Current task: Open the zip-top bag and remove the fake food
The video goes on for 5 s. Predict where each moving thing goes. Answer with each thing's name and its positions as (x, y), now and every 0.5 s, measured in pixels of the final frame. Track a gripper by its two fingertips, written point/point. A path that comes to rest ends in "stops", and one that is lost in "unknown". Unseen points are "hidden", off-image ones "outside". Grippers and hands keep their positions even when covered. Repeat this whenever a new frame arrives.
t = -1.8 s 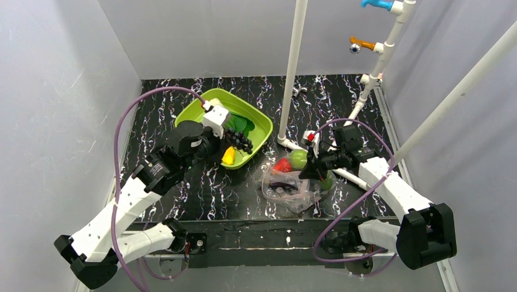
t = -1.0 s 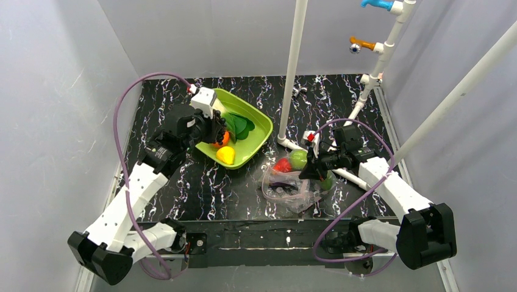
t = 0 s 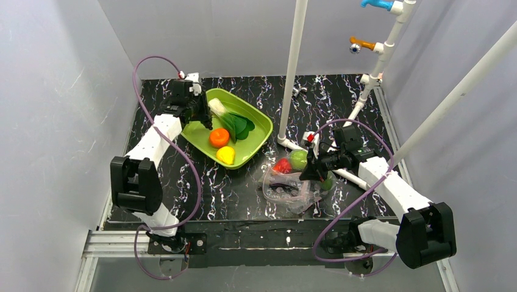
dark grape bunch: (206, 118) (197, 127) stops
robot's left gripper: (203, 114)/(209, 113) (194, 111)/(215, 105) (209, 135)/(225, 128) (225, 164)/(239, 160) (240, 171)/(253, 168) (258, 175)/(271, 174) (266, 176)/(281, 173) (273, 178)/(291, 176) (274, 183)/(285, 180) (268, 186)/(276, 184) (263, 184)/(274, 180)
robot's right gripper: (299, 177)/(299, 177) (300, 177)/(300, 177) (300, 178)/(300, 178) (303, 177)/(303, 177) (303, 177)/(303, 177) (302, 178)/(302, 178) (301, 178)/(301, 178) (296, 180)/(296, 180) (294, 180)/(294, 180) (285, 173)/(285, 171) (293, 179)/(293, 165)

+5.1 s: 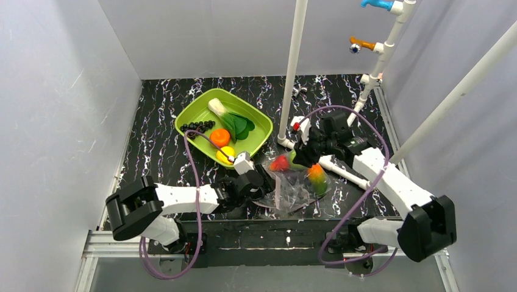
purple eggplant: (284, 189) (284, 189) (284, 189) (284, 189) (286, 190) (287, 190) (287, 190) (287, 190) (285, 190) (278, 187) (273, 185)
red fake fruit: (279, 164) (279, 163) (282, 162) (283, 162) (283, 162) (284, 161) (286, 161) (287, 160) stops
round green fake fruit: (297, 159) (298, 160) (302, 161) (303, 162) (305, 163) (308, 165) (310, 167) stops
orange-green mango: (317, 179) (316, 179) (317, 181) (318, 182) (317, 184) (315, 187) (315, 191) stops
robot's left gripper: (266, 185)/(276, 180) (266, 184)/(275, 179) (271, 176)/(279, 170) (271, 173)/(277, 168) (270, 172)/(272, 170) (271, 171)/(279, 164) (276, 171)/(281, 166) (278, 169)/(284, 162) (276, 169)/(281, 166) (263, 174)/(268, 171) (262, 169)/(266, 166)
robot's right gripper: (293, 161)/(297, 153) (292, 158)/(294, 155) (292, 162)/(293, 161) (292, 166)/(293, 165) (292, 167)/(293, 166) (291, 170)/(291, 169) (289, 172)/(290, 171) (290, 172)/(291, 171) (296, 167)/(296, 167) stops

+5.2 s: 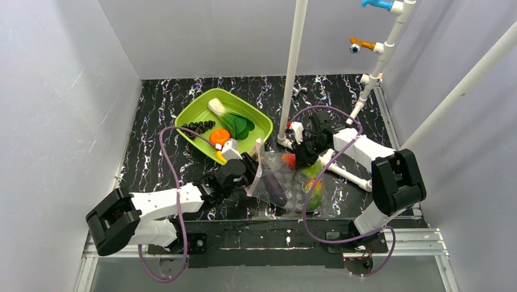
clear zip-top bag: (288, 180) (284, 180) (281, 181) (280, 182) (275, 183) (270, 184) (269, 185) (269, 185) (270, 185) (274, 186) (281, 187)
purple eggplant: (271, 185) (264, 181) (257, 181) (254, 178) (249, 173) (246, 170) (246, 171) (246, 171) (246, 172) (242, 167) (237, 161)
red fake fruit: (290, 161) (288, 160) (286, 161) (285, 166) (281, 171) (277, 175) (277, 176) (276, 178) (276, 179) (282, 184) (288, 186)
round green fake fruit: (311, 168) (309, 169) (308, 169) (306, 170) (303, 173) (299, 174) (298, 175) (297, 175) (296, 175) (303, 177) (309, 178)
orange-green mango: (313, 194) (309, 194) (306, 197) (304, 197) (300, 200) (295, 202) (295, 202) (294, 202) (293, 202) (301, 204) (308, 204)
robot's left gripper: (262, 168)/(266, 166) (252, 164)/(257, 162) (244, 165)/(249, 163) (245, 159)/(251, 158) (239, 152)/(245, 152) (231, 149)/(237, 148) (234, 152)/(241, 152) (235, 153)/(240, 152) (236, 153)/(242, 152) (234, 153)/(240, 152) (228, 151)/(233, 150)
robot's right gripper: (296, 167)/(296, 167) (296, 166)/(296, 166) (295, 165)/(296, 165) (293, 168)/(294, 167) (292, 168)/(293, 167) (291, 169)/(292, 168) (289, 191)/(285, 175) (273, 190)/(268, 169) (263, 176)/(261, 160) (268, 179)/(268, 179) (276, 182)/(276, 182)

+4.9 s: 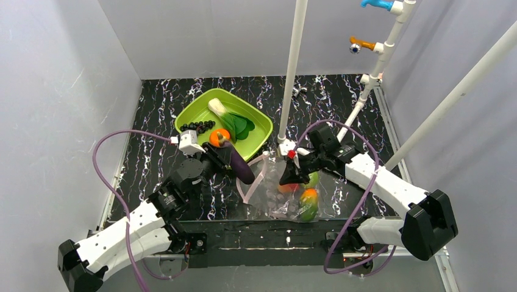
purple eggplant: (238, 163) (232, 150) (224, 140) (222, 140) (223, 139) (226, 138) (233, 140) stops
robot's left gripper: (224, 147)/(230, 146) (213, 130)/(219, 128) (209, 127)/(214, 124) (210, 128)/(214, 124) (210, 127)/(215, 123) (209, 127)/(222, 118) (207, 127)/(224, 118) (215, 151)/(229, 143) (220, 165)/(230, 159) (224, 176)/(233, 172) (220, 185)/(225, 182)
robot's right gripper: (279, 183)/(279, 183) (282, 181)/(282, 181) (284, 180)/(284, 180) (284, 180)/(284, 180) (285, 181)/(285, 181) (285, 181)/(285, 181) (285, 180)/(285, 180) (287, 184)/(287, 184) (294, 197)/(291, 186) (306, 194)/(305, 178) (311, 178)/(316, 167)

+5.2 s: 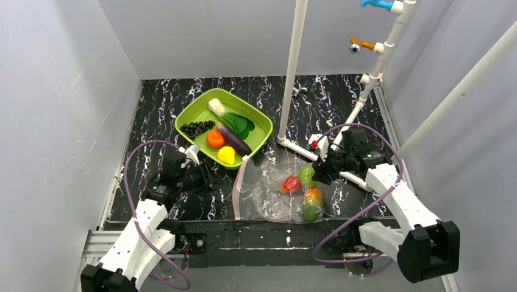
clear zip-top bag: (279, 190) (280, 190) (283, 192) (283, 192) (284, 191) (287, 190) (289, 189) stops
red fake fruit: (290, 185) (290, 185) (278, 189) (275, 188) (275, 185) (274, 178) (275, 174) (276, 173) (277, 171) hidden hidden
round green fake fruit: (308, 177) (307, 177) (294, 177) (290, 177) (291, 175) (296, 173) stops
orange-green mango: (312, 205) (313, 205) (312, 200) (311, 199) stops
robot's left gripper: (222, 186)/(226, 184) (243, 196)/(246, 195) (259, 195)/(267, 197) (253, 194)/(265, 200) (259, 191)/(270, 198) (264, 189)/(275, 198) (267, 183)/(278, 192) (259, 178)/(275, 184) (261, 178)/(277, 181) (267, 175)/(280, 178) (266, 174)/(279, 176)
robot's right gripper: (312, 178)/(316, 168) (310, 181)/(313, 172) (304, 187)/(305, 179) (298, 181)/(298, 173) (285, 185)/(285, 183) (280, 180)/(280, 179) (278, 183)/(278, 183) (279, 183)/(279, 183) (284, 165)/(284, 164) (281, 163)/(282, 163) (280, 172)/(280, 171)

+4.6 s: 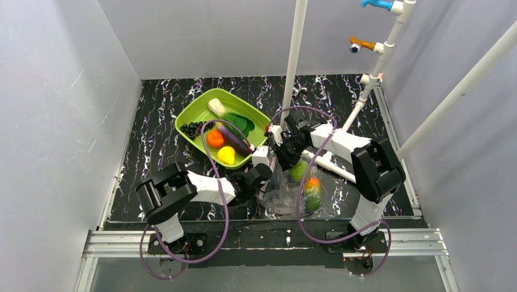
red fake fruit: hidden hidden hidden hidden (276, 175) (270, 181) (263, 180) (249, 174) (243, 170) (238, 169) (234, 165)
robot's left gripper: (266, 174)/(280, 176) (263, 175)/(279, 178) (261, 177)/(275, 182) (263, 180)/(271, 183) (267, 178)/(276, 182) (262, 185)/(272, 189) (255, 184)/(264, 185) (246, 180)/(255, 179) (241, 177)/(249, 175) (235, 177)/(243, 175) (230, 173)/(239, 172)

